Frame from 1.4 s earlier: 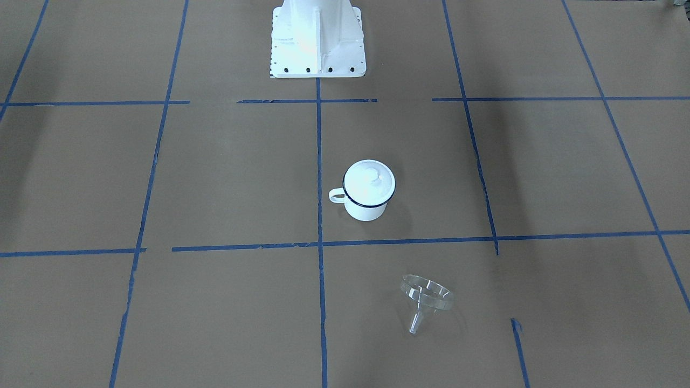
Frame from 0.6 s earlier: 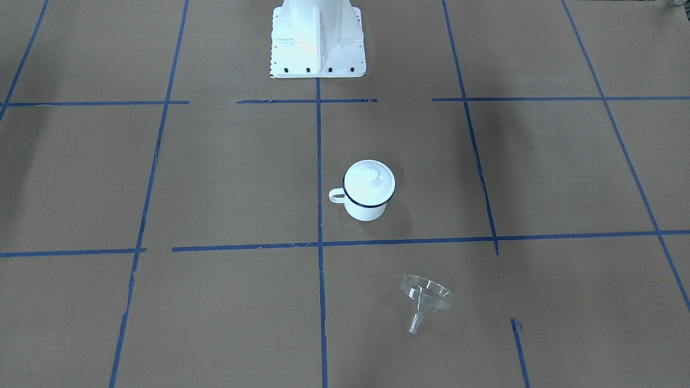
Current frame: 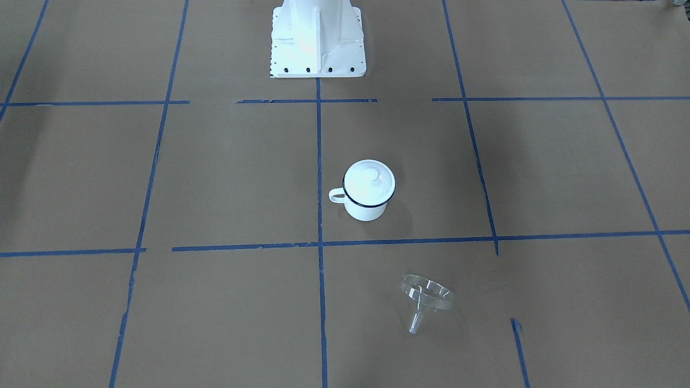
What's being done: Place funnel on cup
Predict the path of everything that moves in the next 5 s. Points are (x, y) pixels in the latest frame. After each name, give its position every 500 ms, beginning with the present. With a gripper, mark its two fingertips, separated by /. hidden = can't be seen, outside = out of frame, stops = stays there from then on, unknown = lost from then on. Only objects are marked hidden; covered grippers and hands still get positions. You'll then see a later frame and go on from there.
white round lid: (369, 181) (369, 181) (369, 181) (369, 181) (369, 181) (369, 181) (369, 181) (369, 181) (369, 180) (383, 164) (409, 136)
robot's left gripper: outside (648, 215)/(598, 212) (458, 208)/(413, 217) (389, 197)/(347, 211) (390, 183)/(350, 196) (390, 172)/(353, 183) (386, 175)/(357, 185) (385, 177)/(359, 186) (379, 179)/(364, 184) (385, 156)/(369, 160) (424, 127)/(408, 129)

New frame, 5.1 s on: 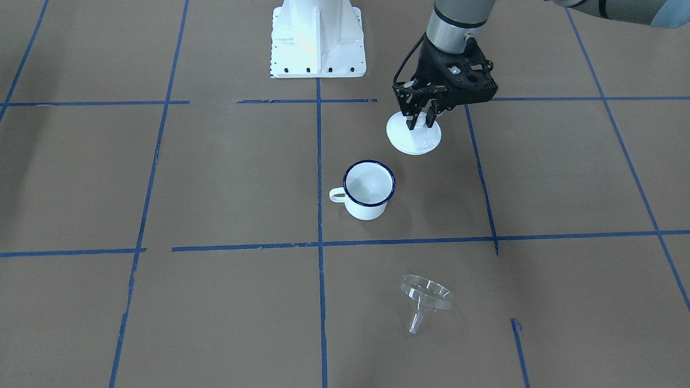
white round lid: (413, 133) (409, 142) (404, 152) (402, 158) stops
robot's left gripper: (426, 126)/(410, 128) (417, 140)/(404, 141) (411, 155)/(398, 156) (413, 156)/(399, 157) (426, 150)/(392, 152) (446, 170)/(415, 179) (451, 213)/(441, 228) (447, 259)/(446, 280) (444, 286)/(445, 307) (438, 301)/(438, 316) (436, 305)/(437, 316)

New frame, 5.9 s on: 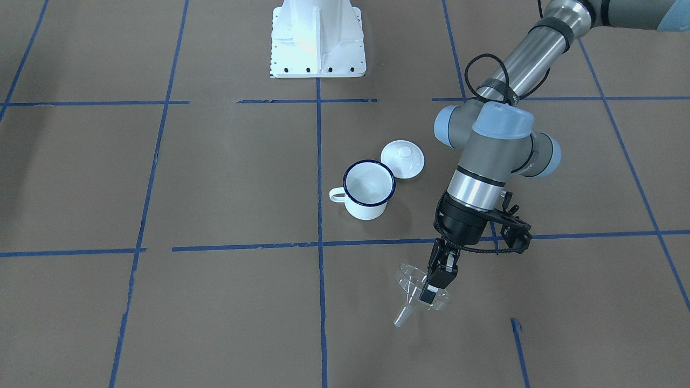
clear funnel: (420, 291) (403, 231) (390, 206) (378, 186) (370, 175) stops
robot's left gripper: (424, 303)/(424, 304) (396, 247)/(396, 248) (378, 190)/(376, 191) (360, 181)/(359, 182) (355, 191)/(354, 192) (355, 196)/(354, 197) (351, 192)/(350, 193) (360, 182)/(341, 197) (426, 154)/(382, 166) (594, 166)/(539, 165) outside

